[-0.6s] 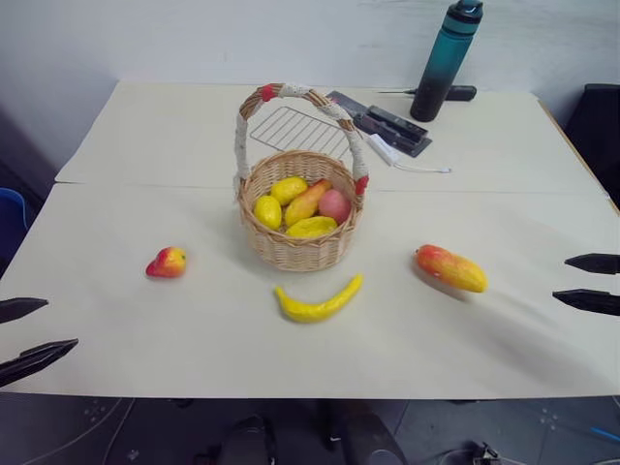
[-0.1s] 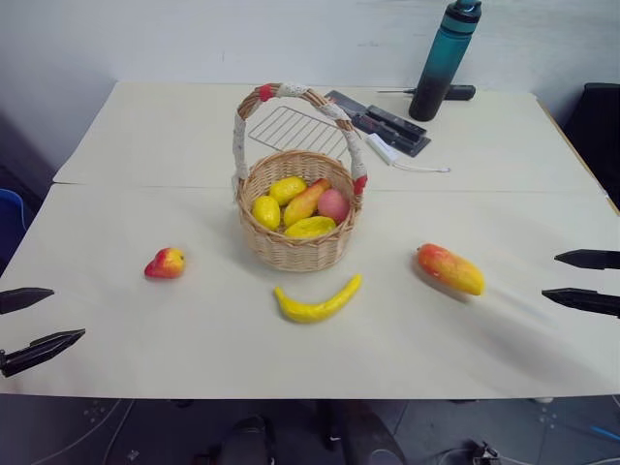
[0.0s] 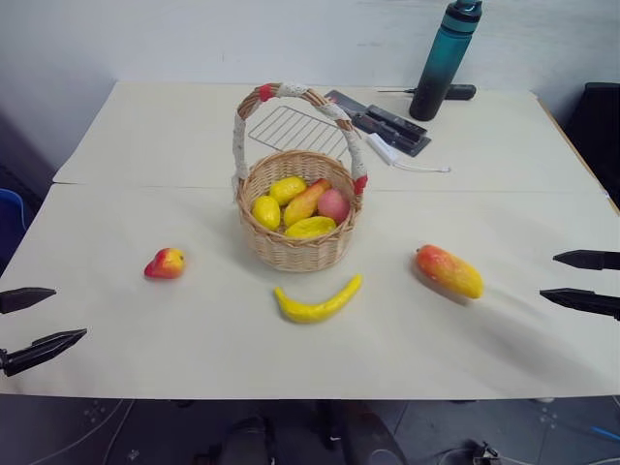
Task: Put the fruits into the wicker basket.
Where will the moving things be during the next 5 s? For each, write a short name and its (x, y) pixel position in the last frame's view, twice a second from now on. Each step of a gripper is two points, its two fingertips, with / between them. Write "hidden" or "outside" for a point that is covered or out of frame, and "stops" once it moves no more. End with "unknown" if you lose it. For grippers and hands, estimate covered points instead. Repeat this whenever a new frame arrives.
red and yellow pear: (167, 263) (167, 261) (168, 260) (183, 243) (255, 182) (298, 207) (285, 215) (285, 215) (285, 215) (288, 215) (292, 215)
yellow banana: (317, 304) (317, 304) (317, 304) (319, 303) (328, 300) (321, 301) (315, 301) (315, 302) (307, 288) (286, 246) (265, 203)
wicker basket with handle: (300, 196) (300, 196) (300, 196) (304, 195) (316, 193) (307, 193) (297, 194) (297, 194) (297, 194) (300, 194) (303, 194)
yellow lemon: (267, 211) (267, 211) (267, 211) (271, 210) (282, 208) (272, 209) (263, 209) (263, 209) (263, 209) (267, 210) (270, 210)
yellow lemon: (288, 190) (288, 190) (288, 190) (291, 189) (303, 188) (294, 187) (285, 188) stops
slender orange and yellow fruit: (306, 202) (306, 202) (306, 202) (309, 202) (321, 200) (313, 200) stops
pink peach: (333, 205) (333, 205) (333, 205) (337, 205) (348, 204) (338, 202) (330, 202) (330, 202) (330, 202) (333, 202) (336, 202)
yellow starfruit: (311, 229) (311, 228) (311, 227) (314, 226) (325, 226) (317, 226) (311, 226) (312, 226) (311, 225) (315, 225) (319, 225)
left gripper: (56, 292)/(87, 331) (101, 276)/(124, 310) (145, 260)/(161, 288) (195, 229)/(206, 255) (263, 159)/(276, 196) (289, 174)/(304, 214) (240, 223)/(239, 280) (239, 253)/(232, 313) (236, 240)/(232, 299) (239, 225)/(237, 286) (241, 210)/(242, 273)
right gripper: (552, 258)/(539, 292) (503, 242)/(496, 289) (455, 227)/(453, 286) (420, 217)/(422, 285) (438, 224)/(435, 288) (422, 223)/(418, 284) (347, 257)/(351, 309) (323, 291)/(334, 328) (325, 288)/(321, 308) (323, 245)/(317, 272) (321, 201)/(314, 235)

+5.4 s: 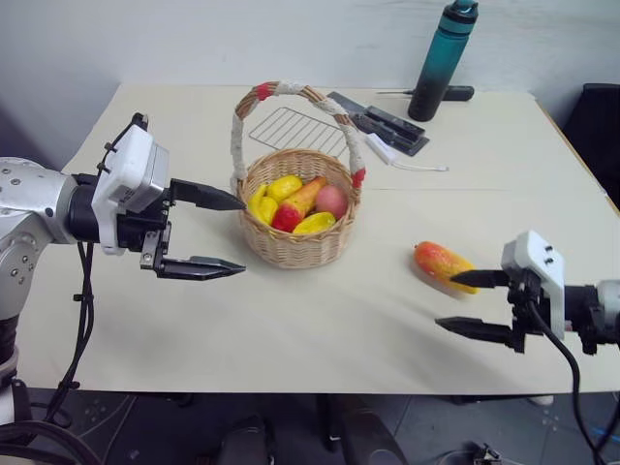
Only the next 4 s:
red and yellow pear: (287, 216) (287, 216) (287, 216) hidden hidden hidden hidden (326, 199) (426, 213)
yellow banana: (261, 204) (261, 204) (261, 204) (261, 204) (261, 204) (254, 204) (261, 201) (313, 178) (418, 190)
large red and yellow mango: (447, 267) (447, 268) (438, 265) (365, 239) (301, 216) (295, 216) (303, 215) (350, 196) (458, 219)
wicker basket with handle: (298, 194) (298, 194) (298, 194) (298, 194) (298, 194) (291, 193) (300, 192) (353, 181) (458, 203)
yellow lemon: (265, 210) (265, 210) (265, 210) (265, 210) (265, 210) (260, 210) (267, 208) (314, 192) (413, 203)
yellow lemon: (284, 188) (284, 188) (284, 188) (284, 188) (284, 188) (278, 187) (285, 187) (331, 183) (439, 198)
slender orange and yellow fruit: (304, 199) (304, 199) (304, 199) (304, 199) (304, 199) (298, 197) (306, 197) (345, 193) hidden
pink peach: (331, 201) (331, 201) (331, 201) (331, 201) (333, 201) (325, 201) (334, 201) (381, 205) (480, 233)
yellow starfruit: (314, 225) (314, 225) (314, 225) hidden hidden hidden hidden hidden (459, 240)
left gripper: (246, 206)/(246, 268) (253, 204)/(253, 264) (249, 197)/(251, 256) (244, 192)/(249, 252) (242, 185)/(247, 245) (248, 174)/(253, 234) (253, 164)/(261, 225) (280, 156)/(284, 221) (307, 160)/(306, 226)
right gripper: (449, 279)/(434, 321) (467, 247)/(443, 278) (443, 250)/(417, 274) (376, 211)/(350, 240) (328, 178)/(301, 213) (378, 177)/(347, 197) (357, 171)/(340, 175) (414, 167)/(399, 171) (523, 197)/(499, 201)

